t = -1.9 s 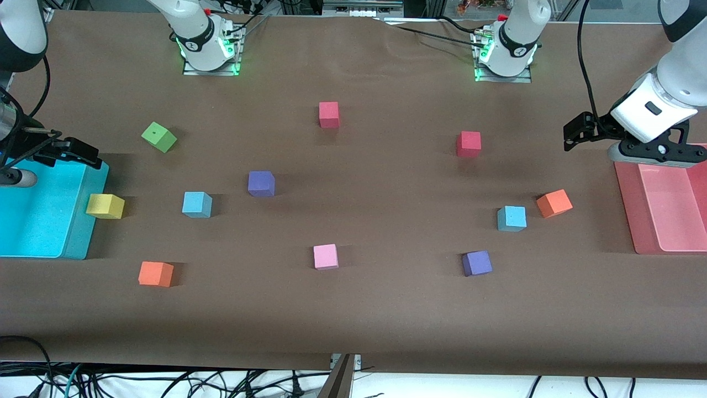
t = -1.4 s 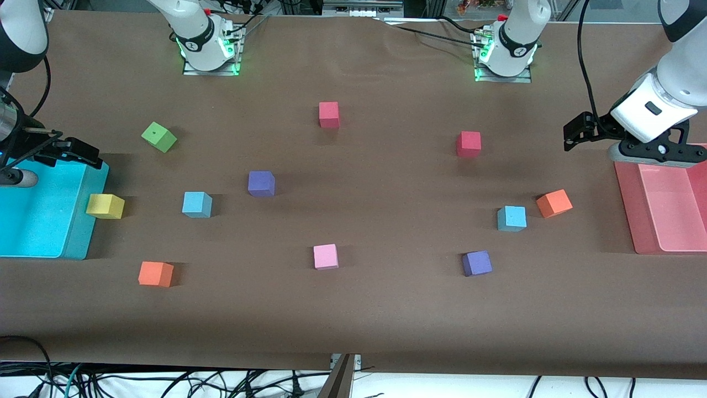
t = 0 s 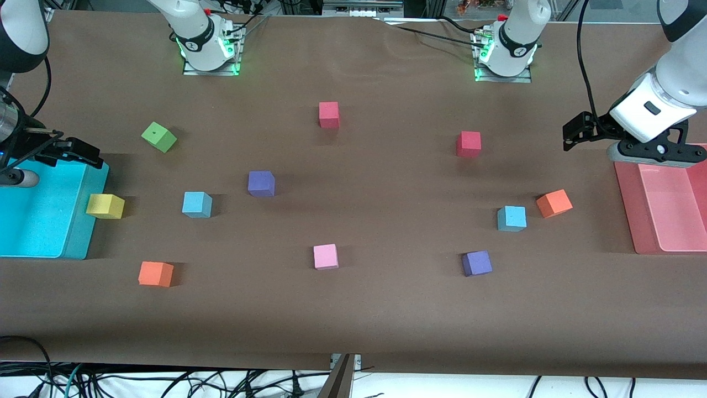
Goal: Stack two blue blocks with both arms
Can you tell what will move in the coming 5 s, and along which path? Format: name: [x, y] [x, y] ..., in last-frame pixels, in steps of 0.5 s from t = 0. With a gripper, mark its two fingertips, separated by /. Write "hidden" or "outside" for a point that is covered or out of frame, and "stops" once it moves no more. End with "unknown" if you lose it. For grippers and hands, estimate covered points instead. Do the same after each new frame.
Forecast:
robot's right gripper: [59, 163]/[100, 165] [59, 162]/[101, 164] [60, 162]/[101, 164] [79, 168]/[118, 169] [151, 193]/[186, 191] [169, 208]/[201, 207] [179, 206]/[209, 206] [178, 203]/[208, 203] [180, 202]/[209, 201] [187, 202]/[204, 202] [190, 209]/[206, 209]

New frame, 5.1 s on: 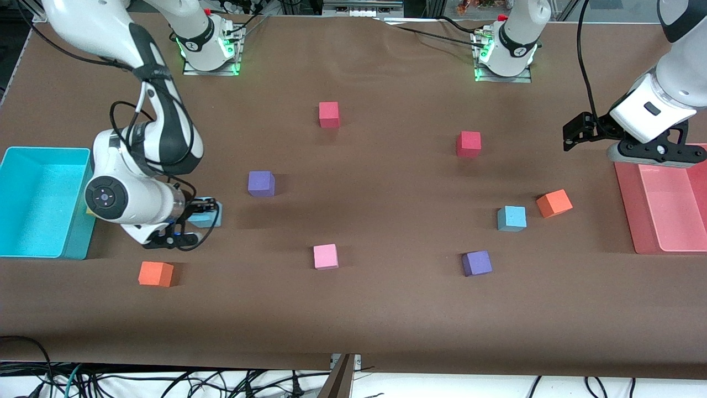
light blue block: [205, 213] [277, 201] [343, 196] [365, 186] stops
robot's right gripper: [194, 209]/[210, 208] [268, 190]/[285, 190] [333, 186]/[349, 186] [358, 178]/[373, 177] [359, 175]/[374, 175] [353, 177]/[378, 176] [353, 179]/[382, 178] [341, 186]/[372, 178] [321, 202]/[346, 183] [331, 195]/[350, 171] [339, 187]/[352, 160]

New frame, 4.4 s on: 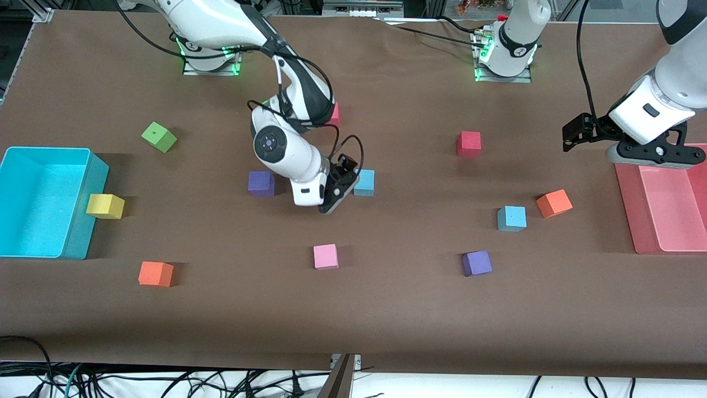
robot's left gripper: [566, 147]/[610, 152] [565, 148]/[609, 152] [565, 148]/[609, 152] [565, 148]/[609, 152] [565, 148]/[609, 152] [561, 154]/[605, 158] [552, 165]/[592, 168] [527, 195]/[561, 197] [512, 207]/[543, 209] [503, 214]/[532, 215] [500, 218]/[526, 219]
robot's right gripper: [331, 199]/[352, 176] [338, 187]/[353, 162] [340, 189]/[347, 161] [340, 191]/[344, 162] [344, 191]/[347, 162] stops

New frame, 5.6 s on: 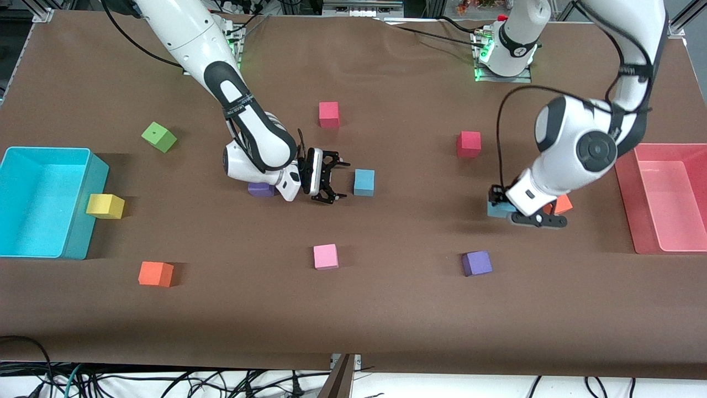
light blue block: [502, 205] [444, 190] [387, 176] [365, 172] stops
robot's left gripper: [493, 202]/[510, 203] [414, 168]/[433, 168] [360, 160]/[377, 159] [356, 167]/[373, 166] [353, 172]/[370, 170] [355, 174]/[371, 172] [353, 175]/[376, 173] [353, 182]/[384, 178] [417, 170]/[454, 167] [522, 134]/[563, 138] [577, 119]/[621, 122]

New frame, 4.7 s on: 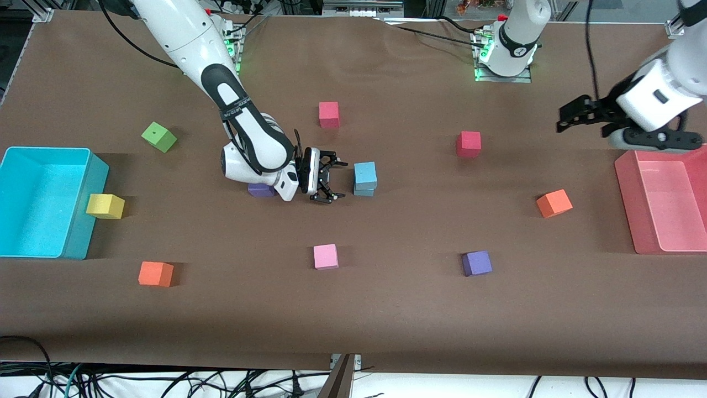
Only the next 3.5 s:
robot's left gripper: [557, 128]/[598, 132] [579, 116]/[623, 119] stops
robot's right gripper: [344, 195]/[346, 166] [343, 196]/[346, 168] [320, 206]/[323, 176] [263, 207]/[264, 175] [200, 204]/[223, 178] [126, 175]/[166, 170] [41, 132]/[85, 135] [46, 140]/[90, 142]

